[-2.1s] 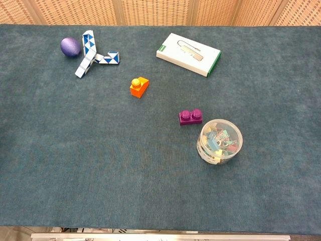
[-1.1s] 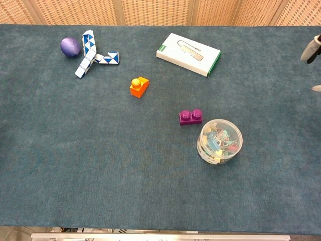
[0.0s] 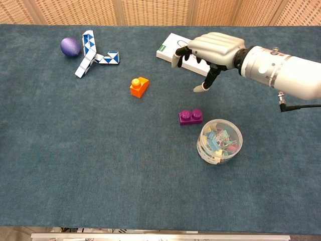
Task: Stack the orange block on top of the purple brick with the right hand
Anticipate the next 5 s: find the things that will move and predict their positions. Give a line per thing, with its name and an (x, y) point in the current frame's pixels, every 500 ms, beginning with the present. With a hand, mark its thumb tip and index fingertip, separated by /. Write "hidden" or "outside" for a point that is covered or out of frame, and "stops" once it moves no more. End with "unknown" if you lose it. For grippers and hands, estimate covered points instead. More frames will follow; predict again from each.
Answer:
orange block: (139, 87) (139, 87) (139, 87) (139, 87) (140, 88) (144, 88) (159, 83) (182, 83) (209, 95) (211, 99) (211, 99)
silver five-fingered robot hand: (195, 90)/(174, 66) (166, 89)/(143, 68) (152, 91)/(130, 72) (149, 92)/(129, 74) (148, 93)/(131, 79) (151, 93)/(138, 82) (165, 86)/(153, 76) (189, 86)/(176, 76) (215, 98)/(203, 87) (224, 102)/(193, 73) (239, 114)/(199, 82)

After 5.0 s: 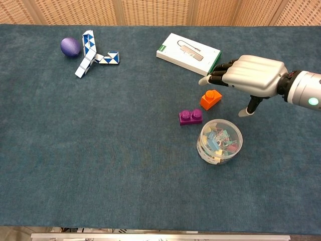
clear tub of binder clips: (219, 142) (219, 142) (212, 145) (189, 152) (174, 157) stops
silver five-fingered robot hand: (240, 114)/(200, 83) (243, 128)/(200, 100) (232, 134)/(187, 110) (209, 142)/(162, 119) (203, 131)/(158, 104) (217, 109)/(182, 82) (223, 103)/(198, 82) (221, 105)/(203, 90) (216, 102)/(206, 93) (216, 101)/(205, 92) (213, 105)/(202, 94)

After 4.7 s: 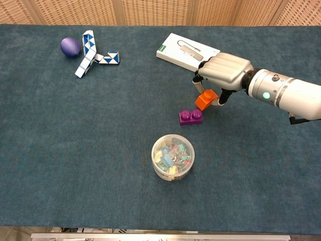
orange block: (206, 100) (206, 103) (206, 107) (201, 112) (196, 111) (193, 107) (193, 108) stops
silver five-fingered robot hand: (213, 102)/(202, 92) (213, 106)/(202, 95) (211, 112)/(202, 99) (206, 117)/(198, 104) (200, 117)/(192, 102) (196, 113)/(189, 99) (196, 114)/(190, 99) stops

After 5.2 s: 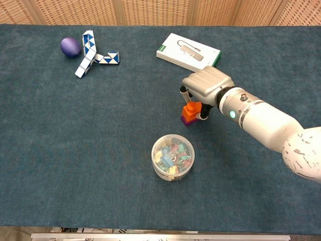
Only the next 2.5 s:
silver five-fingered robot hand: (197, 116)/(189, 102) (198, 116)/(190, 103) (198, 118)/(190, 104) (198, 118)/(187, 102) (208, 109)/(189, 81) (223, 96)/(203, 62)

